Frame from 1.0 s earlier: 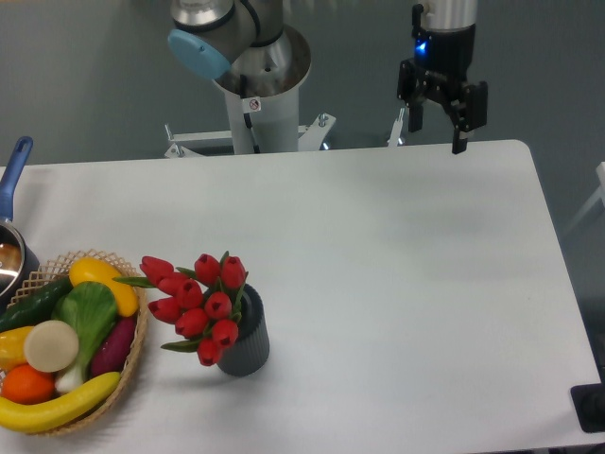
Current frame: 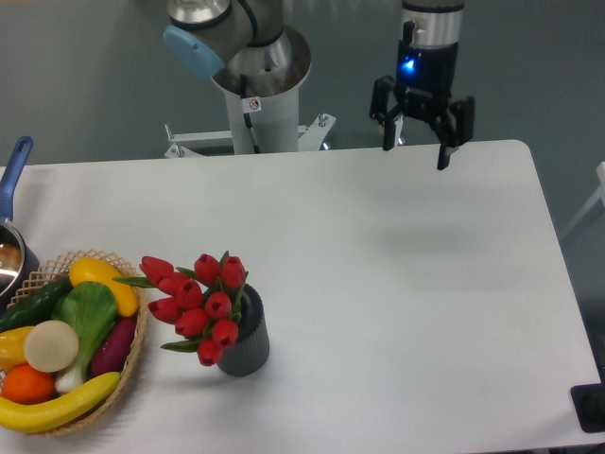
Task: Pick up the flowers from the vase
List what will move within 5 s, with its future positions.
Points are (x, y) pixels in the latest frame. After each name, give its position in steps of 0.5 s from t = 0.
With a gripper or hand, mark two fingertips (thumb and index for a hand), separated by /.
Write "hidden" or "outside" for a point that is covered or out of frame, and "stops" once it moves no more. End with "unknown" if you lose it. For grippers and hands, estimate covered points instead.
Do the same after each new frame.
red tulip bouquet: (200, 307) (200, 307) (200, 307) (200, 307) (200, 307) (200, 307) (201, 307) (202, 307) (204, 307) (201, 287) (197, 252)
dark pen: hidden hidden hidden hidden hidden hidden hidden hidden (181, 422) (166, 410) (140, 430)
human hand on the right: outside outside outside outside outside outside outside outside (177, 445)/(174, 428) (158, 420)/(171, 410) outside
gripper: (440, 167)/(389, 149) (400, 206)/(348, 184) (335, 261)/(289, 228) (290, 277)/(248, 238) (266, 296)/(227, 254) (253, 319)/(217, 274) (239, 335)/(204, 288) (225, 333)/(202, 300) (225, 328)/(209, 305) (223, 309)/(203, 286) (220, 282)/(196, 259)

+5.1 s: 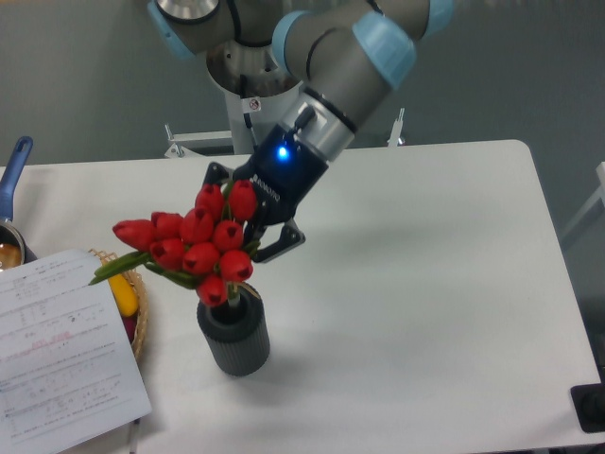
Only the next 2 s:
red tulip bouquet: (196, 244) (192, 198) (265, 170) (370, 176) (432, 185)
dark pen: (134, 437) (116, 441) hidden hidden hidden
gripper: (219, 275)/(194, 252) (219, 237)/(189, 214) (279, 213)/(244, 191) (419, 216)/(384, 202) (453, 222)/(419, 211)

